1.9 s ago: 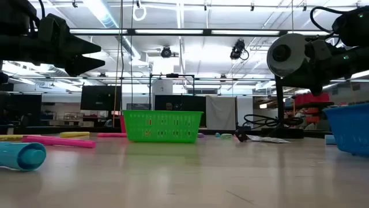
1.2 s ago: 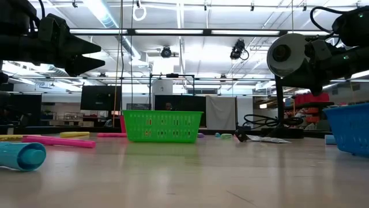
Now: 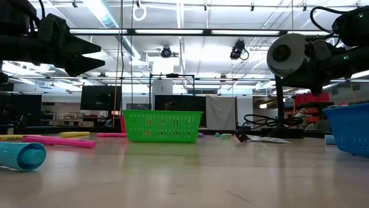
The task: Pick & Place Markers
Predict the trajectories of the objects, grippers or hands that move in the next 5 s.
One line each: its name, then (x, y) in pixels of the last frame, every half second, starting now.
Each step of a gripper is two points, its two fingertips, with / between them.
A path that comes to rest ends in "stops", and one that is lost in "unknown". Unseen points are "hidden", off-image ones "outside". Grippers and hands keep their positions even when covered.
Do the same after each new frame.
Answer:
robot's left gripper: (106, 64)/(101, 50) (106, 64)/(101, 50) (106, 64)/(101, 50) (106, 64)/(101, 50) (106, 64)/(101, 50) (106, 63)/(102, 49) (104, 50)/(100, 36) (102, 27)/(99, 8) (109, 4)/outside outside outside

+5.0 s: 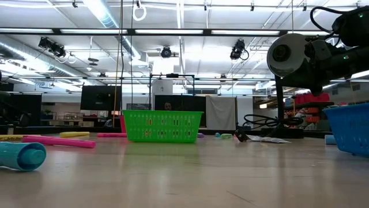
teal marker: (16, 155) (16, 155) (16, 155) (16, 155) (16, 155) (16, 155) (16, 155) (16, 155) (17, 155) (19, 155) (7, 158)
robot's left gripper: outside outside outside outside outside (54, 10)/outside (42, 54)/outside (35, 89)/outside (29, 132)/outside (7, 165)/outside outside

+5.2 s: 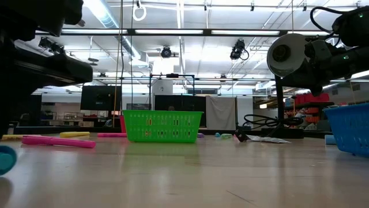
teal marker: (1, 159) (1, 130) hidden hidden hidden (139, 24) (161, 43) (162, 50) (169, 69) (171, 91) (169, 112)
robot's left gripper: outside outside (13, 20)/outside outside (77, 5)/outside (149, 31)/(149, 27) (165, 46)/(165, 44) (165, 51)/(165, 49) (172, 74)/(173, 73) (173, 97)/(173, 97) (171, 118)/(171, 118)

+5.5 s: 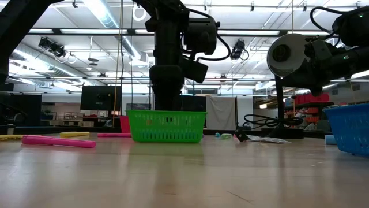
robot's left gripper: (170, 120)/(169, 120) (169, 117)/(168, 115) (168, 82)/(167, 76) (154, 59)/(152, 48) (145, 54)/(142, 41) (125, 35)/(103, 16) outside outside outside outside outside

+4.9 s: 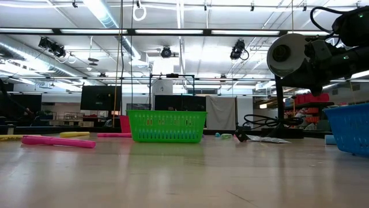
blue marker: hidden hidden hidden hidden hidden hidden hidden hidden (2, 19) (8, 23) (59, 22)
robot's left gripper: outside outside outside outside outside outside outside outside outside outside (42, 26)/(37, 21)

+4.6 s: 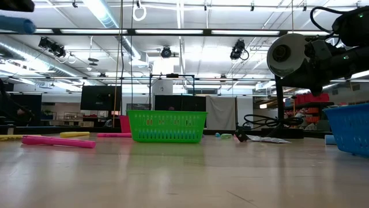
blue marker: (9, 24) (73, 23) (137, 29) (165, 38) (167, 65) (167, 93) (166, 117) (166, 131) (166, 133) stops
robot's left gripper: outside (61, 28)/(57, 24) (125, 30)/(124, 26) (149, 41)/(150, 38) (151, 67)/(152, 65) (151, 94)/(151, 92) (150, 121)/(150, 121) (152, 123)/(152, 122) (154, 123)/(153, 121) (171, 99)/(172, 94) (182, 63)/(184, 54)

